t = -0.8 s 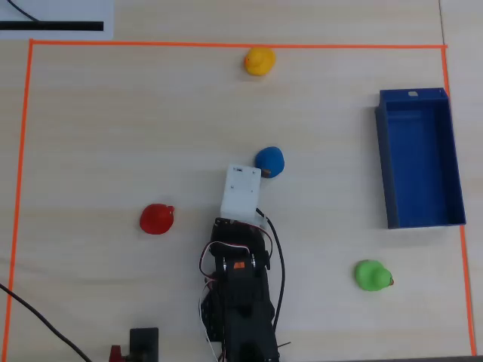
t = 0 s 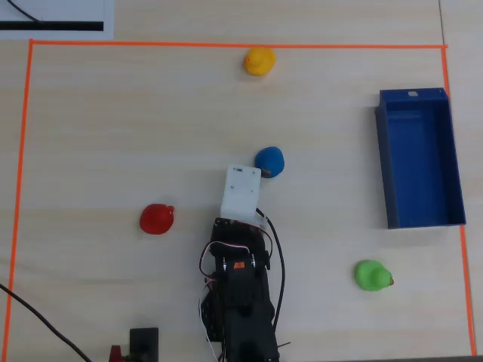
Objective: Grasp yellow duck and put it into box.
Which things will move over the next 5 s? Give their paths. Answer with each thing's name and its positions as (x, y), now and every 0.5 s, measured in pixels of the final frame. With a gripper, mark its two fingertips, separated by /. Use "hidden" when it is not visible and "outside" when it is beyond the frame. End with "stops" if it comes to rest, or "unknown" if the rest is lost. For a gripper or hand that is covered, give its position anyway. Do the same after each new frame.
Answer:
gripper: (233, 224)/(233, 224) (233, 224)/(233, 224) (233, 224)/(233, 224) (233, 224)/(233, 224) (233, 224)/(233, 224) (239, 207)/(239, 207) (250, 143)/(250, 143) (260, 87)/(252, 84) (264, 86)/(233, 73) (277, 73)/(243, 57) (277, 70)/(243, 54)

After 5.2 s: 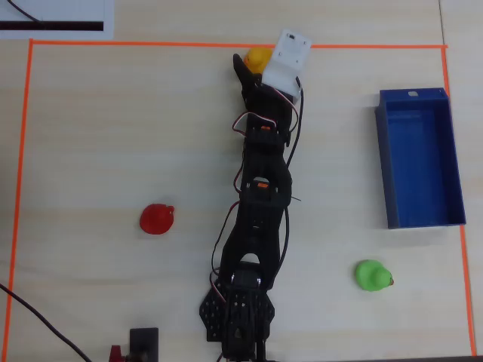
yellow rubber duck: (260, 61) (262, 57) (285, 48) (381, 68) (450, 118) (438, 133) (421, 135) (404, 128) (404, 123) stops
gripper: (275, 68)/(241, 52) (270, 55)/(259, 52) (283, 49)/(277, 45) (399, 57)/(396, 52) (460, 134)/(459, 129) (435, 148)/(434, 142) (431, 141)/(422, 107) (464, 104)/(465, 94) (284, 91)/(284, 91) (230, 195)/(230, 195) (235, 215)/(234, 215)

